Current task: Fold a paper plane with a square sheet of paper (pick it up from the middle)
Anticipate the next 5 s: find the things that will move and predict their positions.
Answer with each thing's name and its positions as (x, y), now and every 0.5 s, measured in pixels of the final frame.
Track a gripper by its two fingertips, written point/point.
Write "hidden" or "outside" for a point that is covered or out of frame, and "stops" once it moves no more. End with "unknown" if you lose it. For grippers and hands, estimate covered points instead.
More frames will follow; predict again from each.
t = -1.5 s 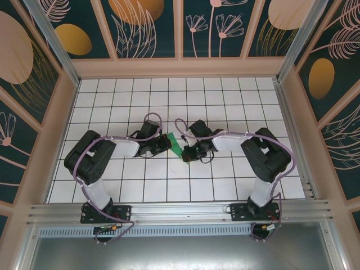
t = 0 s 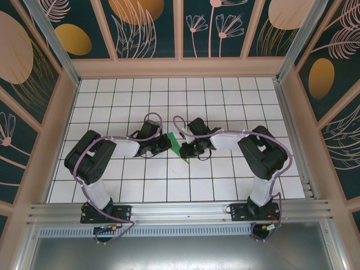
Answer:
robot's left gripper: (169, 146)/(170, 146) (169, 146)/(170, 146) (170, 145)/(170, 145) (166, 143)/(168, 143) (174, 145)/(175, 145) (176, 149)/(176, 149) (173, 147)/(173, 146) (160, 136)/(160, 136) (149, 127)/(150, 127) (170, 141)/(171, 141) (166, 138)/(167, 138)
robot's right gripper: (181, 156)/(181, 156) (188, 162)/(188, 161) (180, 155)/(180, 155) stops

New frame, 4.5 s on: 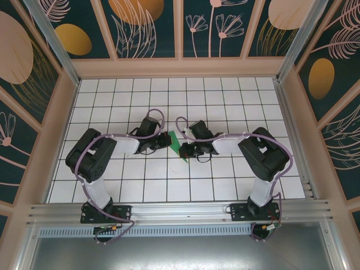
green paper plane: (174, 143) (174, 143) (174, 144) (175, 145) (175, 145) (175, 145) (177, 145) (188, 135) (193, 146) stops
robot's left gripper: (170, 141)/(171, 141) (166, 138)/(166, 138) (150, 131)/(154, 130) (149, 130)/(163, 126) (167, 140)/(183, 136) (165, 146)/(174, 143) (171, 142)/(171, 142) (184, 133)/(184, 133) (185, 146)/(186, 146) stops
robot's right gripper: (181, 155)/(181, 155) (181, 155)/(181, 155) (181, 155)/(181, 155) (191, 126)/(203, 128) (210, 129)/(225, 135) (210, 129)/(225, 135) (210, 129)/(225, 135) (207, 125)/(219, 129) (194, 143)/(200, 144) (191, 149)/(199, 150) (188, 155)/(196, 155)

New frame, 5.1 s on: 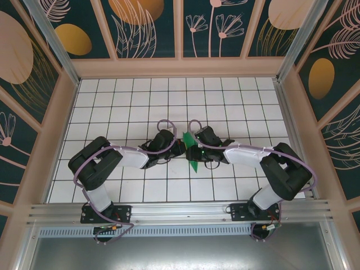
green paper plane: (192, 148) (192, 148) (194, 148) (198, 147) (199, 137) (198, 122) (197, 118) stops
robot's left gripper: (185, 147)/(185, 147) (185, 147)/(185, 147) (183, 147)/(186, 146) (160, 138)/(175, 130) (150, 142)/(166, 135) (144, 143)/(161, 135) (144, 145)/(161, 137) (141, 137)/(158, 129) (114, 116)/(133, 107) (84, 137)/(103, 126) (89, 129)/(109, 122)
robot's right gripper: (188, 156)/(195, 156) (192, 153)/(196, 154) (194, 153)/(195, 153) (199, 148)/(201, 148) (200, 146)/(201, 146) (200, 122)/(201, 122) (197, 120)/(199, 121) (195, 116)/(201, 116) (219, 91)/(237, 97) (258, 122)/(275, 132) (248, 120)/(267, 126)

